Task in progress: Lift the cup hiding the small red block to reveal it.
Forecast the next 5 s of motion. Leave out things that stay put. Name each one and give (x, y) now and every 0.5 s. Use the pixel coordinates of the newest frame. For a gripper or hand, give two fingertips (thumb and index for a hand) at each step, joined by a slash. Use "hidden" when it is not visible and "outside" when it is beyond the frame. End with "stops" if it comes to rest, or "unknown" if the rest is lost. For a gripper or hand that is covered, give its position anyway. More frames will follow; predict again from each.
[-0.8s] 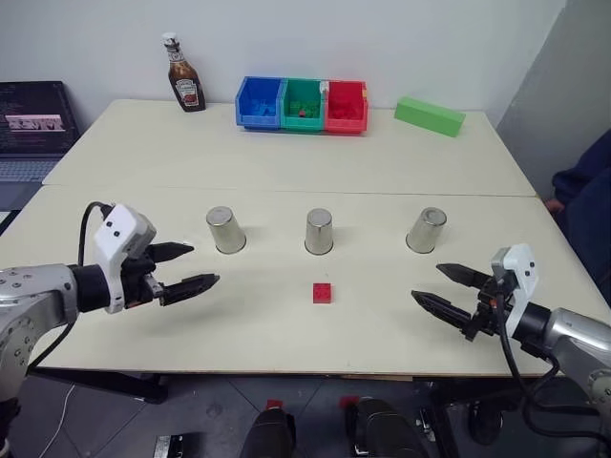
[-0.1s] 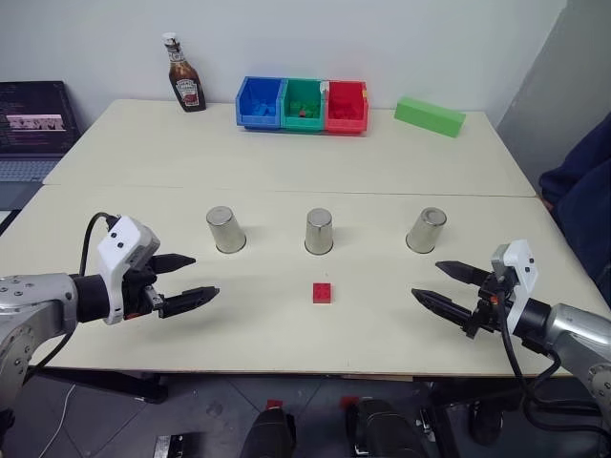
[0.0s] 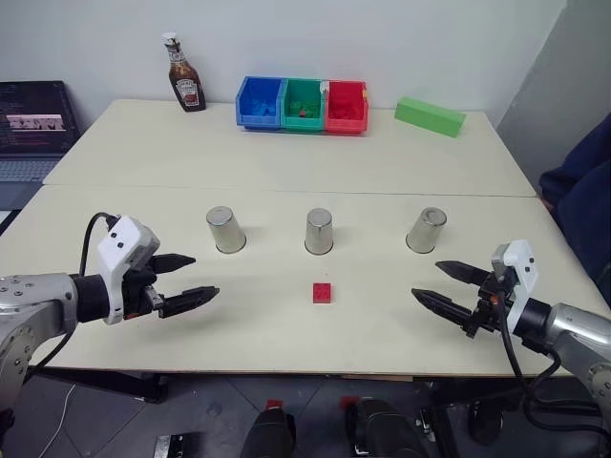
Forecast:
steel cup: (319, 232) (319, 232) (319, 230) (321, 265) (320, 256) (367, 235) (415, 236) (415, 236) (415, 236) (415, 236) (418, 230)
steel cup: (426, 230) (426, 230) (426, 230) (426, 230) (426, 230) (368, 229) (310, 229) stops
small red block: (322, 293) (322, 293) (322, 293) hidden hidden hidden hidden hidden hidden hidden (410, 241)
left gripper: (197, 260)/(220, 289) (196, 258)/(220, 288) (195, 256)/(219, 286) (195, 253)/(219, 284) (194, 251)/(219, 282) (193, 249)/(218, 280) (194, 248)/(219, 278) (196, 247)/(220, 277) (255, 236)/(275, 274) (307, 231)/(324, 275) (317, 231)/(332, 276)
right gripper: (435, 263)/(411, 289) (435, 263)/(411, 288) (434, 261)/(411, 287) (433, 260)/(409, 287) (432, 259)/(408, 286) (431, 259)/(407, 285) (431, 258)/(406, 284) (431, 255)/(406, 281) (440, 245)/(412, 262) (435, 232)/(403, 243) (431, 223)/(401, 231)
hand on the left: outside (467, 180)/(453, 177) (387, 211)/(362, 210) (339, 267)/(303, 270) (338, 261)/(303, 264) outside outside outside (544, 203)/(551, 214) outside outside
hand on the right: outside outside (463, 153)/(458, 142) (449, 182)/(437, 175) (432, 212)/(416, 212) (367, 216)/(352, 219) (300, 194)/(291, 212) (429, 157)/(428, 176) outside outside outside

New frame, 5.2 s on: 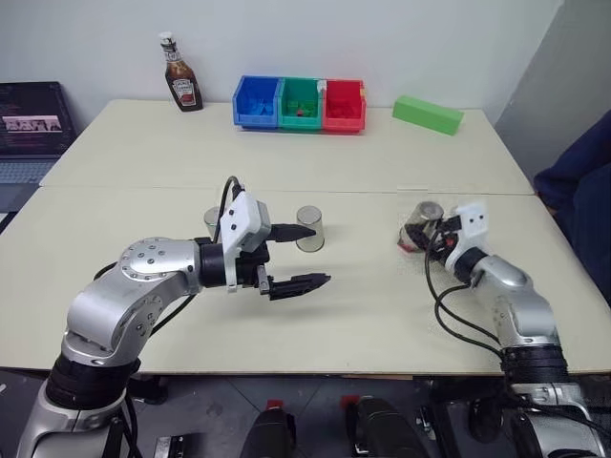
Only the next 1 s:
steel cup: (420, 226) (453, 238) (448, 247)
right gripper: (434, 220)/(405, 226) (467, 229)/(435, 236) (457, 245)/(426, 255)

